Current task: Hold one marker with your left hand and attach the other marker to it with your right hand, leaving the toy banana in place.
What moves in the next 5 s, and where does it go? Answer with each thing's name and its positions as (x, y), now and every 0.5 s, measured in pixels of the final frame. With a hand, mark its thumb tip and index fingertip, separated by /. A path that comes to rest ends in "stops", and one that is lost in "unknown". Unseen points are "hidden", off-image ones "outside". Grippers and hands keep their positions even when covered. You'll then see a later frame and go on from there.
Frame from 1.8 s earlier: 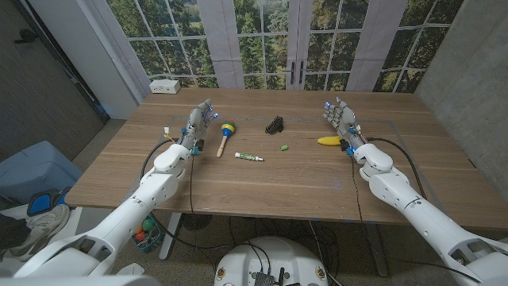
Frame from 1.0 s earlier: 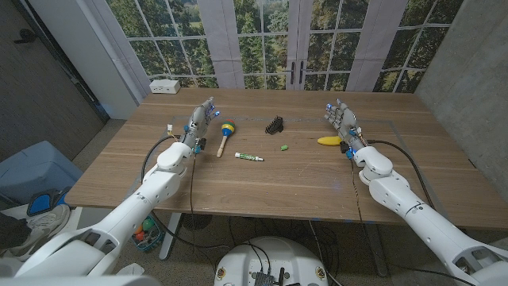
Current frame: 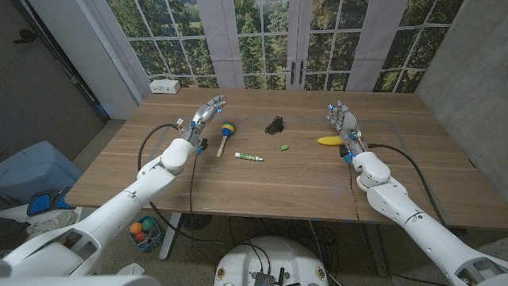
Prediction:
left robot hand: (221, 110)/(224, 96) (227, 111)/(227, 97) (234, 113)/(231, 98) (239, 116)/(234, 100) (241, 121)/(238, 102) (241, 127)/(241, 108) (241, 133)/(242, 116) (239, 138)/(241, 123) (239, 143)/(242, 128) (240, 148)/(245, 135) (241, 151)/(246, 140)
right robot hand: (328, 118)/(330, 106) (327, 119)/(329, 108) (326, 120)/(328, 110) (325, 122)/(327, 112) (327, 123)/(329, 113) (328, 125)/(331, 115) (329, 126)/(332, 115) (330, 126)/(333, 115) (333, 128)/(336, 117) (336, 129)/(339, 119) (337, 130)/(341, 120)

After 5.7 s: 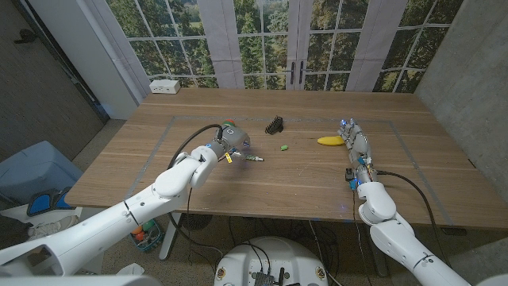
white and green marker: (249, 157) (249, 157) (249, 157) (249, 157) (249, 156) (247, 155) (245, 152) (244, 149) (242, 142) (240, 133) (236, 130)
left robot hand: (242, 156)/(248, 148) (243, 158)/(248, 150) (243, 159)/(248, 153) (244, 160)/(249, 154) (246, 160)/(250, 153) (245, 159)/(249, 152) (243, 156)/(246, 149) (241, 152)/(244, 146) (240, 146)/(242, 139) (238, 137)/(238, 130) (232, 136)/(233, 127)
right robot hand: (339, 132)/(343, 122) (339, 132)/(343, 122) (340, 133)/(343, 123) (340, 134)/(344, 123) (342, 134)/(345, 124) (343, 134)/(346, 123) (343, 133)/(345, 123) (341, 132)/(344, 122) (339, 132)/(340, 122) (337, 132)/(334, 123) (327, 132)/(326, 124)

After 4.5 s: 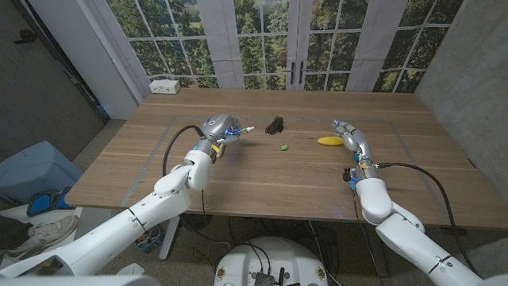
white and green marker: (240, 133) (236, 130) (231, 130) stops
left robot hand: (238, 137)/(238, 130) (232, 136)/(233, 127) (228, 136)/(229, 126) (227, 136)/(227, 126) stops
right robot hand: (337, 132)/(334, 123) (327, 132)/(326, 124) (316, 133)/(318, 125) (307, 135)/(310, 126) (299, 138)/(302, 127) (292, 140)/(294, 129) (288, 142)/(287, 131) (287, 144)/(283, 133) (285, 147)/(283, 135) (286, 149)/(282, 139) (286, 151)/(281, 143)

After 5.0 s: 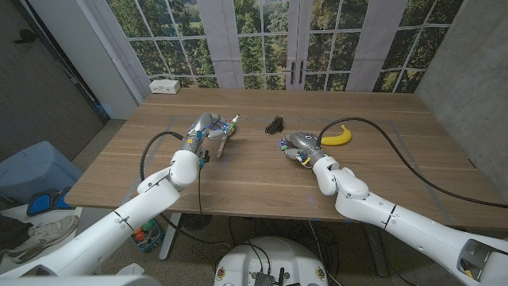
white and green marker: (229, 127) (229, 127) (230, 127) (231, 127) (231, 127) (234, 126) (239, 126) (244, 126) (248, 126) (251, 127) (254, 127)
green marker cap: (284, 148) (284, 148) (285, 147) (285, 141) (286, 134) (287, 127) (284, 123) (281, 120) (276, 119) (273, 117) (270, 117)
left robot hand: (225, 133)/(227, 123) (225, 133)/(227, 123) (226, 133)/(228, 123) (227, 132)/(228, 123) (227, 132)/(229, 123) (231, 132)/(232, 122) (235, 130)/(237, 122) (240, 130)/(241, 122) (243, 130)/(245, 123) (246, 130)/(248, 124) (249, 130)/(250, 124)
right robot hand: (286, 151)/(281, 143) (286, 151)/(283, 145) (287, 150)/(283, 144) (287, 144)/(284, 137) (287, 137)/(285, 131) (289, 130)/(286, 123) (287, 126)/(283, 119) (283, 124)/(279, 117) (279, 122)/(276, 116) (276, 120)/(273, 114) (273, 120)/(270, 114)

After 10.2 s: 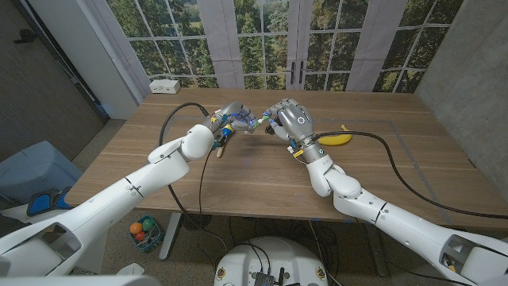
white and green marker: (256, 125) (255, 123) (254, 122) (256, 120) (258, 119) (261, 119) (264, 118) (265, 118) (267, 119) (270, 120) (271, 121)
green marker cap: (266, 118) (264, 116) (262, 115) (263, 112) (265, 109) (265, 106) (264, 104) (263, 104) (264, 104) (268, 106) (271, 106)
left robot hand: (252, 128)/(254, 122) (252, 126)/(253, 120) (252, 125)/(253, 118) (254, 123)/(254, 117) (257, 123)/(257, 117) (259, 125)/(261, 118) (261, 124)/(264, 118) (263, 123)/(266, 117) (266, 123)/(269, 116) (268, 125)/(272, 117) (269, 126)/(273, 118)
right robot hand: (269, 120)/(265, 114) (267, 119)/(263, 112) (265, 118)/(261, 111) (262, 120)/(264, 102) (262, 120)/(267, 98) (265, 115)/(267, 99) (266, 109)/(267, 95) (265, 106)/(266, 93) (264, 107)/(263, 93) (260, 111)/(258, 95) (258, 112)/(257, 93)

